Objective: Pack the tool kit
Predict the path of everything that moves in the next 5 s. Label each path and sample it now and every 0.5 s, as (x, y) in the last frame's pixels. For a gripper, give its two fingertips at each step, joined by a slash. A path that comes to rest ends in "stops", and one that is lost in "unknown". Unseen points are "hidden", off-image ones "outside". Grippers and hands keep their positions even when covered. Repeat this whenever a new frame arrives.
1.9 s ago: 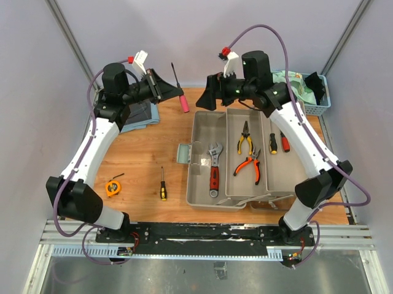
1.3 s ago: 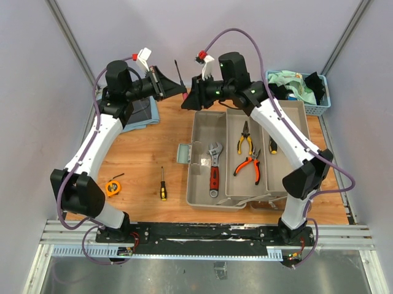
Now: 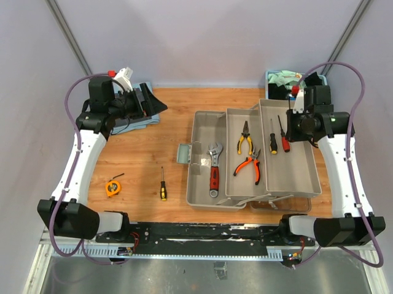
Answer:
pink-handled screwdriver: (290, 116) (296, 128) (296, 136) (295, 140) stops
black and yellow screwdriver: (163, 187) (163, 187) (163, 187) (163, 187) (163, 187) (161, 187) (159, 169) (168, 119) (183, 87) (193, 84) (199, 87)
robot's left gripper: (151, 110)/(166, 106) (146, 118)/(163, 116) (146, 126)/(163, 124) (145, 143)/(163, 141) (145, 187)/(164, 180) (146, 194)/(166, 188) (158, 189)/(159, 189) (169, 110)/(171, 110) (187, 91)/(188, 91) (199, 91)/(200, 91) (203, 93)/(204, 93)
robot's right gripper: (288, 137)/(293, 137) (294, 144)/(300, 144) (293, 148)/(301, 147) (287, 141)/(307, 140) (289, 119)/(316, 116) (291, 129)/(318, 128) (294, 132)/(322, 131) (266, 113)/(288, 111) (209, 107)/(224, 98) (194, 106)/(207, 95) (196, 103)/(199, 100)

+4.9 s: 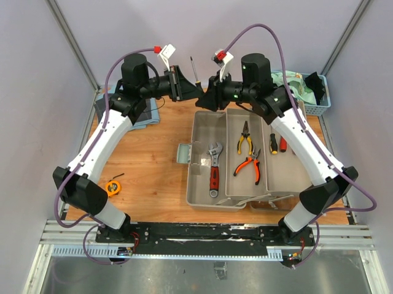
black and yellow screwdriver: (198, 86) (207, 89) (282, 91) (293, 120) (293, 132) (292, 137) (292, 139) stops
orange tape measure: (113, 187) (113, 187) (113, 187) (113, 187) (113, 187) (113, 187) (113, 187) (113, 187) hidden (112, 176) (134, 138)
robot's left gripper: (203, 93)/(204, 93) (180, 84)/(191, 83) (122, 117)/(141, 115) (110, 133)/(132, 131) (100, 146)/(123, 144) (100, 159)/(123, 161) (96, 161)/(119, 163) (99, 176)/(119, 179) (106, 180)/(119, 193) (107, 185)/(113, 193) (114, 118)/(123, 127)
robot's right gripper: (196, 103)/(199, 100) (206, 104)/(210, 101) (278, 112)/(284, 110) (289, 134)/(295, 133) (289, 144)/(295, 144) (285, 144)/(295, 143) (280, 138)/(302, 137) (281, 117)/(304, 116) (278, 119)/(301, 118) stops

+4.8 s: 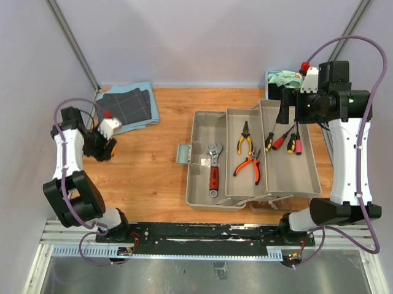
orange tape measure: (109, 151) (190, 110) (234, 126) (261, 134) (260, 131) (260, 131) (261, 131) (275, 141) (284, 158) (281, 171) (283, 172)
robot's left gripper: (102, 149)/(110, 157) (184, 108)/(190, 118) (243, 126)/(246, 138) (256, 131)/(259, 144) (255, 125)/(259, 139) (255, 126)/(258, 140) (254, 127)/(258, 141) (237, 114)/(248, 133) (177, 99)/(193, 110) (172, 100)/(188, 110) (172, 105)/(188, 115)
robot's right gripper: (277, 121)/(301, 120) (280, 120)/(305, 120) (293, 122)/(323, 124) (270, 118)/(289, 124) (260, 124)/(276, 129) (257, 128)/(268, 131) (259, 127)/(263, 128) (273, 129)/(278, 130) (286, 153)/(291, 154) (282, 166)/(286, 167) (281, 162)/(299, 166)

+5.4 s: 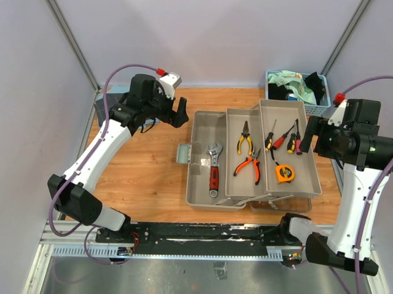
pink-handled screwdriver: (298, 141) (298, 141) (295, 141) (291, 141) (287, 141) (275, 141) (269, 141) (268, 141) (267, 140) (258, 129) (247, 126)
black and yellow screwdriver: (292, 140) (292, 140) (288, 140) (284, 141) (280, 141) (268, 140) (262, 140) (262, 140) (259, 139) (248, 128) (237, 126)
orange tape measure: (284, 173) (284, 173) (280, 173) (275, 173) (271, 173) (257, 173) (251, 173) (250, 173) (248, 172) (241, 162) (231, 159)
grey toolbox with translucent lid: (252, 156) (252, 156) (248, 156) (244, 156) (239, 156) (226, 156) (220, 156) (220, 156) (218, 155) (226, 149) (224, 146)
red-handled screwdriver: (282, 139) (282, 139) (278, 139) (274, 139) (270, 139) (257, 138) (252, 138) (251, 138) (249, 137) (238, 128) (227, 125)
black and yellow screwdriver: (270, 138) (270, 138) (266, 138) (262, 138) (257, 138) (245, 138) (239, 138) (239, 138) (236, 137) (225, 128) (214, 126)
robot's left gripper: (171, 108)/(188, 118) (175, 120)/(192, 126) (186, 120)/(199, 123) (192, 131)/(193, 131) (182, 130)/(183, 130) (167, 130)/(168, 130) stops
robot's right gripper: (301, 146)/(326, 152) (318, 141)/(345, 149) (324, 146)/(353, 156) (322, 148)/(350, 158) (314, 152)/(342, 161) (298, 155)/(322, 164) (279, 163)/(294, 170) (270, 174)/(281, 178) (272, 177)/(273, 177) (287, 153)/(288, 153) (277, 143)/(279, 142)

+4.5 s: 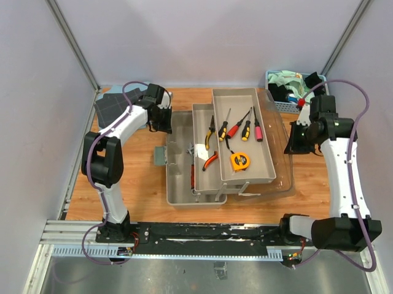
pink-handled screwdriver: (257, 128) (246, 125) (238, 123) hidden hidden hidden hidden hidden hidden hidden hidden
black and yellow screwdriver: (247, 127) (236, 125) (224, 123) hidden hidden hidden hidden hidden hidden hidden hidden
orange tape measure: (240, 161) (230, 159) (219, 156) (208, 157) (200, 160) (191, 164) (188, 166) stops
grey toolbox with translucent lid: (227, 149) (223, 146) (219, 143) (210, 140) (203, 140) (197, 141) (195, 142) (192, 145) stops
red-handled screwdriver: (236, 127) (226, 125) (215, 123) hidden hidden hidden hidden (186, 136) stops
black and yellow screwdriver: (224, 127) (213, 126) (202, 124) hidden hidden hidden hidden (177, 135) stops
robot's left gripper: (169, 132)/(169, 132) (166, 131)/(167, 131) (165, 130)/(166, 130) (165, 129)/(165, 129) (165, 129)/(165, 129) (165, 128)/(166, 128) (162, 126)/(166, 126) (135, 106)/(153, 104) (121, 125)/(138, 122) (133, 144)/(144, 139) (148, 156)/(156, 151)
robot's right gripper: (287, 152)/(288, 152) (276, 142)/(278, 141) (258, 129)/(259, 129) (233, 124)/(234, 123) (209, 126)/(209, 125) (160, 156)/(171, 141) (152, 142)/(169, 124) (171, 131)/(191, 117) (186, 121)/(204, 114) (183, 134)/(199, 128) (182, 134)/(199, 129)

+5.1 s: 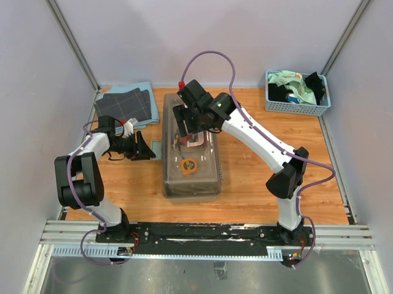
orange tape measure: (189, 166) (185, 165) (177, 163) (181, 164) (189, 166) (192, 166) stops
grey toolbox with translucent lid: (190, 147) (186, 146) (181, 144) (185, 145) (191, 146) stops
robot's left gripper: (151, 158)/(155, 155) (150, 151)/(151, 151) (148, 142)/(149, 142) (155, 143)/(160, 143) (158, 151)/(166, 151) (158, 147)/(166, 145) (158, 142)/(159, 141) (160, 148)/(161, 148) (165, 152)/(165, 152) (165, 148)/(165, 147) (145, 116)/(160, 118)
robot's right gripper: (182, 133)/(199, 128) (181, 133)/(197, 128) (178, 133)/(194, 128) (180, 134)/(196, 129) (184, 134)/(201, 129) (186, 134)/(202, 129) (186, 134)/(202, 129) (186, 134)/(202, 129) (186, 134)/(202, 129) (186, 134)/(202, 129) (185, 126)/(208, 120)

